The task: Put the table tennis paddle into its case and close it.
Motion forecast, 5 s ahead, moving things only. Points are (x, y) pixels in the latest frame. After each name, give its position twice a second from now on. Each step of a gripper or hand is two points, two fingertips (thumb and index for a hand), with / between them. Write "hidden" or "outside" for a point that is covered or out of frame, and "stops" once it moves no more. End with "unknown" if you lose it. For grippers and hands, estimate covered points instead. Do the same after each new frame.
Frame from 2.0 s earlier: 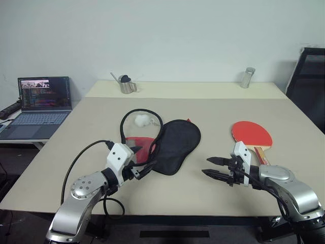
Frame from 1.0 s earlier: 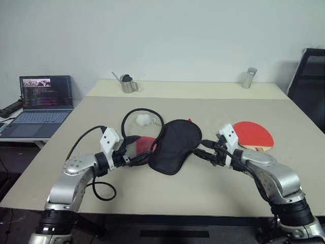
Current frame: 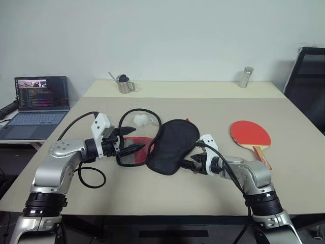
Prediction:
red and black paddle case: (157, 142) (155, 142) (154, 142) (156, 141) (164, 141) (174, 142) (183, 143) stops
white zipper charm: (141, 120) (138, 121) (138, 121) (139, 120) (143, 121) (149, 122) (154, 123) stops
left gripper: (137, 129)/(146, 145) (134, 132)/(141, 148) (133, 131)/(140, 148) (136, 130)/(143, 147) (143, 132)/(150, 149) (150, 133)/(156, 151) (156, 135)/(161, 154) (158, 134)/(163, 153) (160, 133)/(165, 152) (165, 130)/(171, 148) (169, 126)/(174, 146)
right gripper: (190, 157)/(178, 162) (180, 158)/(172, 157) (172, 161)/(164, 160) (178, 157)/(174, 155) (190, 155)/(187, 153) (201, 154)/(199, 152) (213, 152)/(211, 150) (217, 149)/(213, 146) (230, 141)/(220, 140) (256, 138)/(239, 141) (263, 149)/(248, 149)

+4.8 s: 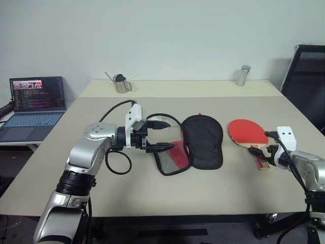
red table tennis paddle: (249, 139) (248, 138) (248, 137) (244, 120) (207, 119) (199, 127) (200, 130) (202, 133) (204, 135) stops
left gripper: (171, 126)/(176, 145) (168, 127)/(173, 147) (162, 128)/(167, 148) (153, 131)/(159, 149) (149, 130)/(156, 148) (149, 129)/(155, 148) (149, 129)/(156, 148) (149, 129)/(156, 148) (150, 130)/(156, 148) (137, 131)/(146, 146) (124, 133)/(136, 144)
right gripper: (265, 148)/(248, 149) (261, 150)/(249, 150) (258, 150)/(250, 150) (253, 134)/(245, 134) (218, 133)/(210, 134) (206, 141)/(200, 142) (207, 145)/(199, 146) (208, 147)/(199, 148) (210, 148)/(198, 150) (218, 135)/(207, 147) (227, 127)/(216, 147)

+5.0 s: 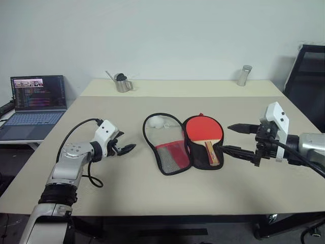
red table tennis paddle: (205, 136) (207, 136) (211, 137) (209, 136) (209, 136) (209, 136) (205, 136) (203, 135) (196, 137) (188, 139) (181, 147)
red and black paddle case: (184, 143) (186, 143) (208, 137) (208, 140) (208, 141) (208, 141) (205, 140) (202, 140) (197, 141) (188, 144) (181, 152)
white zipper charm: (156, 123) (158, 121) hidden hidden (162, 120) (162, 120) (159, 120) (157, 121) (154, 121) stops
left gripper: (124, 133)/(136, 144) (144, 133)/(154, 144) (185, 113)/(196, 125) (187, 113)/(197, 126) (162, 125)/(169, 140) (155, 126)/(161, 143) (154, 126)/(161, 142) (154, 126)/(161, 142) (151, 134)/(157, 151) (146, 149)/(149, 168) (146, 160)/(148, 181)
right gripper: (227, 127)/(216, 147) (225, 127)/(214, 147) (241, 122)/(229, 143) (249, 124)/(234, 138) (239, 136)/(222, 143) (231, 143)/(216, 145) (224, 148)/(212, 145) (218, 149)/(209, 146) (209, 151)/(202, 148) (198, 154)/(192, 151) (191, 162)/(186, 159)

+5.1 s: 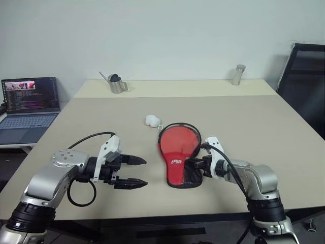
red table tennis paddle: (180, 149) (180, 163) (180, 168) (181, 168) stops
red and black paddle case: (180, 155) (181, 169) (180, 174) stops
white zipper charm: (153, 121) (155, 126) (157, 129) (158, 128) (159, 128) (159, 128) (160, 128) (160, 126) (161, 126) (157, 126) (157, 126)
left gripper: (147, 162)/(148, 183) (146, 171)/(146, 194) (144, 174)/(143, 198) (146, 173)/(145, 196) (147, 165)/(149, 186) (146, 140)/(154, 155) (144, 115)/(158, 123) (154, 128)/(166, 131) (157, 131)/(165, 131) (154, 130)/(161, 130) (156, 131)/(162, 132)
right gripper: (190, 164)/(185, 162) (192, 178)/(186, 175) (191, 185)/(186, 181) (202, 182)/(189, 182) (211, 170)/(190, 176) (199, 160)/(181, 169) (186, 150)/(172, 162) (184, 149)/(169, 160) (187, 150)/(172, 160) (186, 150)/(171, 160) (180, 153)/(166, 164)

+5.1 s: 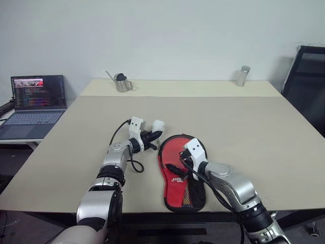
red table tennis paddle: (182, 166) (182, 166) (183, 166) (184, 167) (185, 168) (185, 169) (186, 169) (188, 170) (188, 170) (187, 171) (183, 171)
white zipper charm: (158, 127) (167, 125) (174, 123) (180, 123) (183, 124) hidden hidden (208, 127) (214, 136) hidden hidden
white VR controller: hidden hidden hidden hidden hidden hidden (6, 100) (12, 103) (20, 129) (13, 134) hidden
left gripper: (157, 132)/(162, 132) (165, 130)/(170, 131) (171, 127)/(176, 129) (177, 127)/(181, 129) (182, 128)/(185, 130) (187, 127)/(189, 130) (193, 127)/(194, 130) (207, 127)/(207, 131) (211, 136)/(212, 140) (209, 141)/(209, 145) (190, 128)/(194, 139)
right gripper: (179, 154)/(165, 165) (177, 153)/(164, 164) (178, 154)/(165, 165) (180, 155)/(167, 167) (181, 158)/(169, 169) (183, 162)/(171, 173) (184, 165)/(172, 176) (186, 165)/(174, 176) (186, 166)/(174, 177) (185, 168)/(173, 178) (183, 167)/(171, 178)
human hand: outside outside outside outside outside outside (2, 91)/(16, 96) (8, 100)/(28, 98) (22, 126)/(40, 125) (12, 128)/(36, 129) outside

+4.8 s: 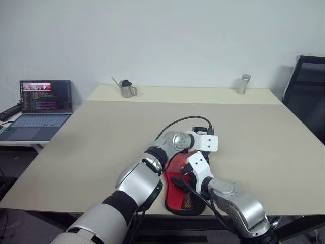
white zipper charm: hidden (199, 137) (200, 136) (201, 135) (201, 135) (201, 135) (201, 135) (200, 134) (200, 133) (200, 132) (215, 139)
left gripper: (204, 135)/(206, 143) (169, 117)/(176, 133) (152, 125)/(164, 142) (161, 134)/(172, 152) (178, 147)/(184, 166) (186, 155)/(191, 174) (188, 155)/(194, 175) (187, 154)/(194, 175) (187, 153)/(193, 173) stops
right gripper: (182, 167)/(171, 178) (184, 166)/(172, 178) (189, 163)/(178, 178) (202, 156)/(192, 174) (210, 140)/(199, 155) (209, 127)/(196, 135) (204, 128)/(192, 133) (202, 131)/(191, 136) (202, 130)/(193, 134) (202, 129)/(194, 133) (215, 136)/(209, 140)

